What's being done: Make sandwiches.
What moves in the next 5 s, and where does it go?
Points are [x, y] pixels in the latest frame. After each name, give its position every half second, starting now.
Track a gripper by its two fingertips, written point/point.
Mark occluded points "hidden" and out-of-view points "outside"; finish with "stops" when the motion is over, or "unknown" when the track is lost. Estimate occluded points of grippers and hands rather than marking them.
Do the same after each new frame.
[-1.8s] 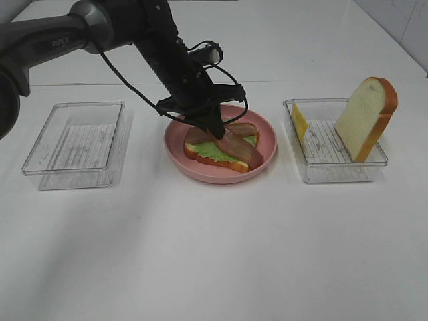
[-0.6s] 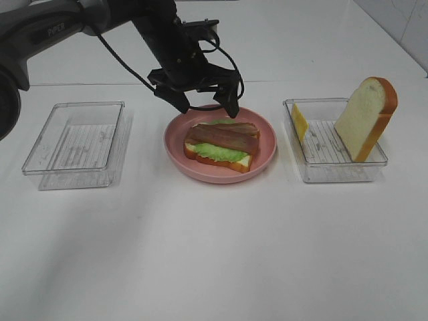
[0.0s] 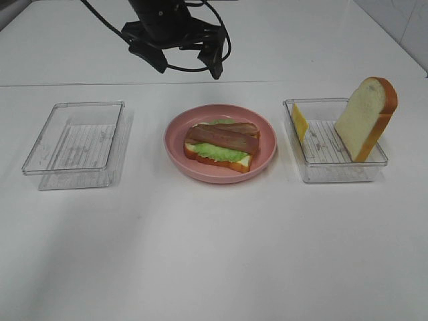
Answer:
left gripper: [163, 72]/[217, 79] [86, 80]/[147, 96] outside outside outside outside outside outside outside outside outside

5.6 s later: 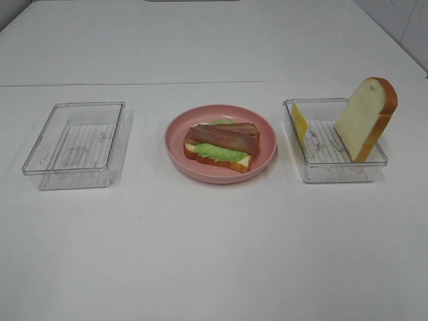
yellow cheese slice: [299, 123] [299, 123] [299, 123] [299, 123] [299, 123] [299, 123] [299, 123] [299, 123] [303, 116] [308, 109] [297, 98]
right gripper: outside outside outside [396, 85]/[427, 79] [321, 89]/[372, 83] [297, 103]/[348, 96] [284, 110]/[333, 103] [278, 126]/[321, 118] [290, 118]/[319, 112] [302, 109]/[317, 105] [298, 98]/[301, 95]

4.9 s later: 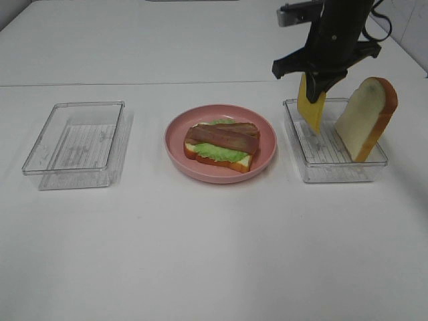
yellow cheese slice: [311, 103] [241, 80] [194, 111] [203, 125] [213, 131] [221, 134] [224, 137] stops
right gripper: [312, 102]/[316, 100] [241, 82]/[245, 79] [193, 114]/[197, 111] [208, 128]/[211, 124] [222, 131]/[225, 127] [222, 134]/[244, 120] [226, 124]/[262, 101] [249, 92]/[289, 66] [307, 61]/[354, 40] [354, 60]/[405, 49] [363, 85]/[413, 83]

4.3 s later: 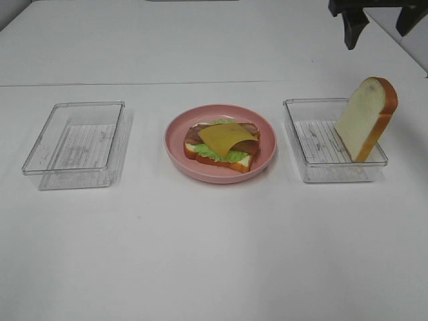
white bread slice: [366, 118] [366, 118] [366, 118] [369, 107] [345, 81] [274, 68] [206, 100] [211, 121] [223, 128] [229, 133] [229, 133]
right gripper: [350, 49]/[403, 35] [360, 75]/[410, 70] [360, 99]/[406, 96] [360, 101]/[393, 94] [345, 75]/[365, 68] [275, 62]/[295, 56] [207, 93]/[227, 87] [214, 114]/[233, 107] [230, 122]/[264, 112] [258, 97]/[306, 82] [291, 61]/[347, 42]

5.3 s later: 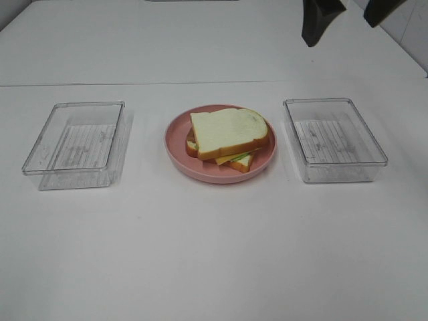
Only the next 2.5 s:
right gripper: [310, 46]/[372, 27] [391, 129]/[427, 110] outside outside outside outside

